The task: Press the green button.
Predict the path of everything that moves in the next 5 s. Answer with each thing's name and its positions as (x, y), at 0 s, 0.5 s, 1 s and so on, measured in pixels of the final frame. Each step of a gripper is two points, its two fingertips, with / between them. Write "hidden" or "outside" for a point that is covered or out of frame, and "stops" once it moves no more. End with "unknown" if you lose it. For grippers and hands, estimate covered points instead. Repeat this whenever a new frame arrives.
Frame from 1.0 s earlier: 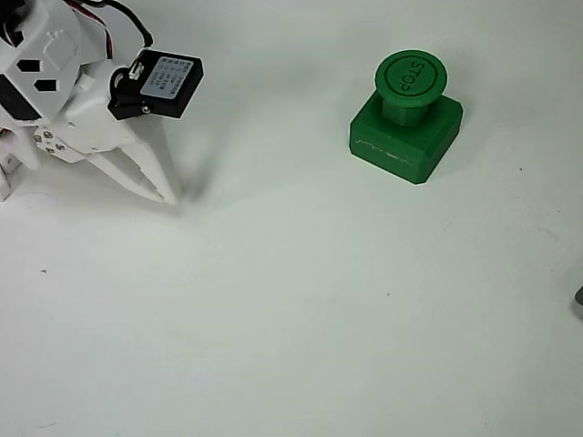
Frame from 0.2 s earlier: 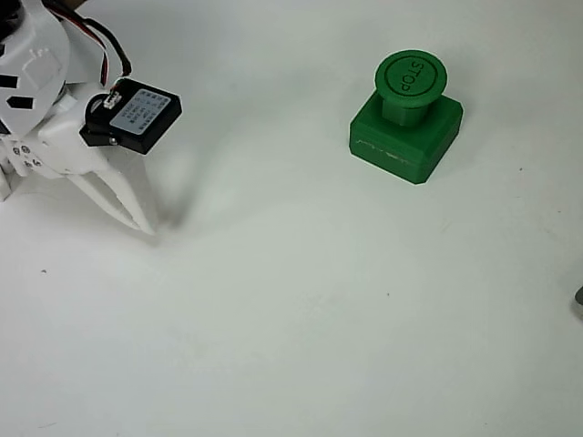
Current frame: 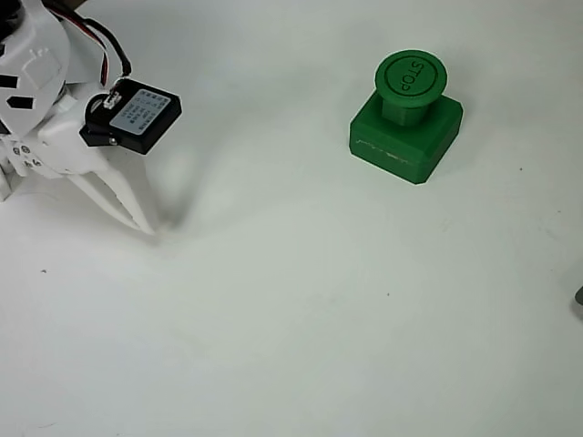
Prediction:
white robot gripper: (139, 229)/(153, 234) (161, 199)/(175, 205) (212, 149)/(228, 154) (307, 86)/(323, 87) (403, 23)/(418, 21) (415, 35)/(430, 34) (406, 65)/(420, 66) (407, 79)/(420, 80) (405, 75)/(418, 76) (389, 73)/(402, 74) (348, 56)/(363, 56)

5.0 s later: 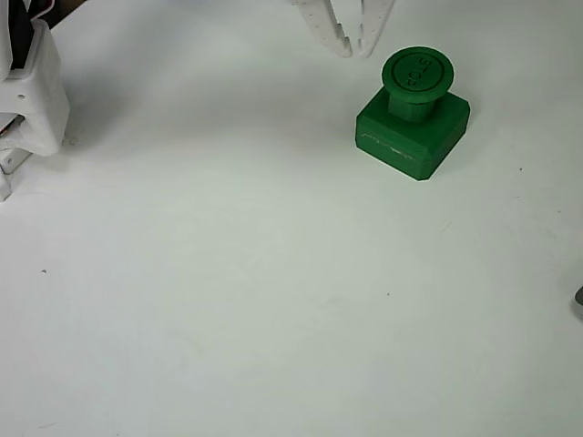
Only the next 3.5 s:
white robot gripper: (348, 56)/(363, 56) (264, 21)/(279, 22) (223, 32)/(238, 31) (202, 76)/(215, 73) (216, 103)/(229, 97) (246, 138)/(258, 131) (230, 179)/(243, 175) (182, 196)/(194, 198)

